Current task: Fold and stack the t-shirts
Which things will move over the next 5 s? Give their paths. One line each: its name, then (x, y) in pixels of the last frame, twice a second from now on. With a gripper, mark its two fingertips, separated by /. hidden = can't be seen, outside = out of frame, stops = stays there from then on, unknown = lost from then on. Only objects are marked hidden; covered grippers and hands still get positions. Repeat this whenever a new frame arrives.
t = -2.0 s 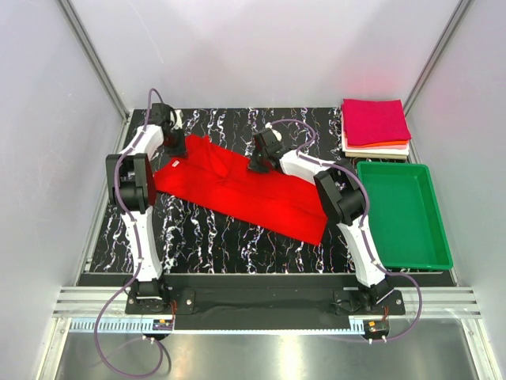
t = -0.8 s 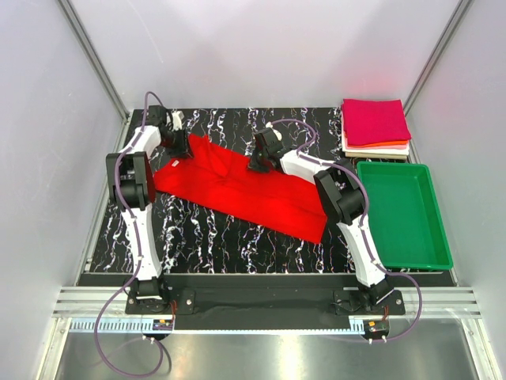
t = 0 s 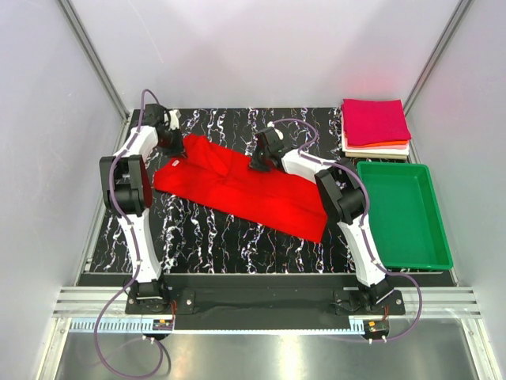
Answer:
red t-shirt: (243, 188) (243, 188) (250, 187) (257, 186) (261, 186) stops
robot's left gripper: (187, 158)/(187, 158) (180, 168)/(184, 167) (181, 156)/(187, 155) (204, 151)/(210, 150) (206, 153)/(211, 151) (216, 145)/(221, 144) (217, 151)/(222, 149) (215, 152)/(221, 150) (214, 152)/(220, 150) (212, 144)/(219, 141) (212, 159)/(218, 157)
robot's right gripper: (250, 166)/(250, 166) (250, 166)/(250, 166) (252, 166)/(252, 166) (268, 164)/(269, 165) (260, 145)/(264, 147) (254, 150)/(259, 152) (253, 153)/(256, 153) (258, 153)/(258, 153) (261, 152)/(261, 152) (259, 150)/(261, 150) (251, 168)/(253, 168)

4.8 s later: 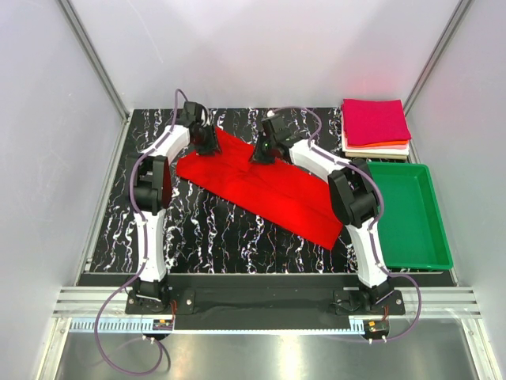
red t-shirt: (261, 186) (261, 184) (264, 176) (264, 176) (262, 177) (258, 180) (250, 188) (251, 188) (262, 188) (278, 189) (278, 188)
robot's left gripper: (214, 155)/(221, 153) (211, 159)/(218, 156) (215, 143)/(221, 140) (218, 134)/(224, 132) (245, 162)/(251, 161) (246, 203)/(252, 202) (202, 200)/(209, 197) (212, 171)/(219, 169) (233, 157)/(239, 155) (256, 158)/(263, 156) (238, 150)/(244, 149)
robot's right gripper: (250, 160)/(251, 160) (254, 173)/(255, 174) (261, 148)/(263, 149) (275, 153)/(277, 153) (307, 165)/(308, 166) (309, 175)/(311, 175) (305, 187)/(306, 188) (300, 192)/(302, 192) (301, 185)/(302, 186) stops

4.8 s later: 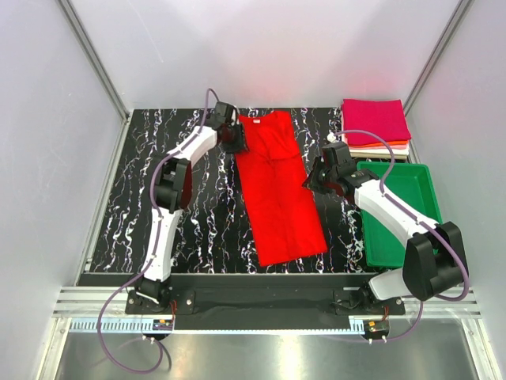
red t-shirt: (278, 188) (277, 187) (276, 185) (275, 184) (275, 184) (275, 184) (270, 186) (266, 188) (266, 188) (266, 188) (266, 183)
robot's left gripper: (242, 152)/(249, 151) (240, 149)/(245, 147) (237, 145)/(244, 143) (241, 171)/(249, 170) (240, 240)/(252, 241) (250, 251)/(259, 252) (238, 254)/(238, 254) (224, 252)/(234, 252) (230, 257)/(240, 257) (236, 259)/(236, 259) (236, 245)/(236, 245)
robot's right gripper: (304, 184)/(305, 185) (304, 186)/(305, 186) (307, 194)/(308, 194) (315, 234)/(315, 234) (317, 241)/(317, 241) (316, 231)/(318, 232) (307, 242)/(313, 244) (300, 255)/(307, 257) (302, 258)/(305, 259) (303, 256)/(303, 256) (306, 245)/(306, 245)

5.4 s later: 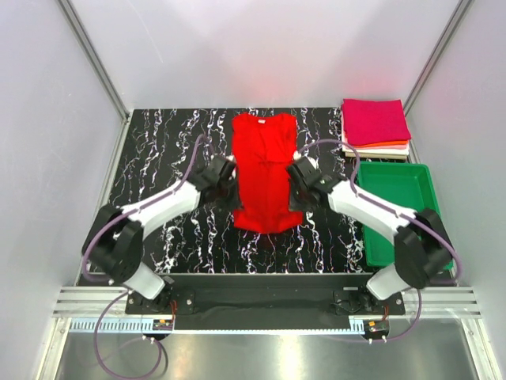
red t-shirt: (266, 173) (266, 162) stops
robot's left gripper: (242, 208)/(242, 208) (242, 170)/(242, 170) (235, 159)/(235, 159) (232, 156)/(236, 154) (235, 153)/(240, 152) (235, 160)/(241, 158) (239, 167)/(245, 166) (236, 203)/(242, 202) (237, 190)/(244, 189) (226, 200)/(237, 197) (230, 203)/(237, 201)
robot's right gripper: (292, 208)/(292, 208) (292, 170)/(292, 170) (296, 156)/(296, 156) (293, 151)/(296, 151) (293, 151)/(296, 151) (296, 160)/(299, 160) (297, 167)/(299, 167) (300, 194)/(301, 194) (297, 188)/(300, 188) (295, 190)/(304, 192) (298, 197)/(305, 199)

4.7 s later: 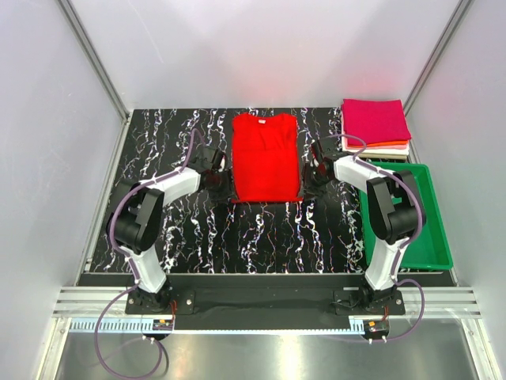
red t-shirt: (266, 158) (266, 158) (267, 163) (275, 182) (277, 184) (277, 175) (275, 165) (273, 161) (277, 186) (277, 198) (277, 186)
robot's left gripper: (228, 201)/(238, 199) (232, 202)/(236, 201) (234, 204)/(234, 204) (238, 218)/(238, 218) (237, 202)/(237, 202) (240, 157)/(240, 157) (242, 139)/(242, 139) (235, 167)/(235, 167) (231, 213)/(231, 213) (231, 216)/(231, 216) (236, 163)/(236, 163)
robot's right gripper: (298, 196)/(306, 198) (298, 197)/(304, 199) (303, 203)/(303, 203) (316, 221)/(316, 221) (321, 202)/(321, 202) (318, 166)/(318, 166) (314, 150)/(314, 150) (313, 166)/(313, 166) (319, 218)/(319, 218) (325, 224)/(325, 224) (323, 180)/(323, 180)

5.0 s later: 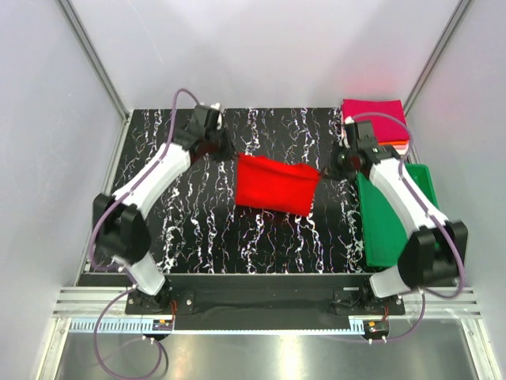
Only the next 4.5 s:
robot's left gripper: (237, 156)/(237, 156) (253, 143)/(256, 143) (243, 150)/(248, 149) (265, 177)/(270, 177) (261, 188)/(267, 188) (253, 157)/(262, 157) (245, 159)/(254, 160) (250, 154)/(259, 156) (253, 149)/(262, 151) (253, 150)/(261, 152)
robot's right gripper: (321, 175)/(321, 175) (321, 169)/(322, 169) (319, 162)/(325, 165) (319, 166)/(324, 168) (318, 164)/(320, 165) (310, 158)/(319, 161) (307, 182)/(316, 187) (303, 194)/(311, 198) stops

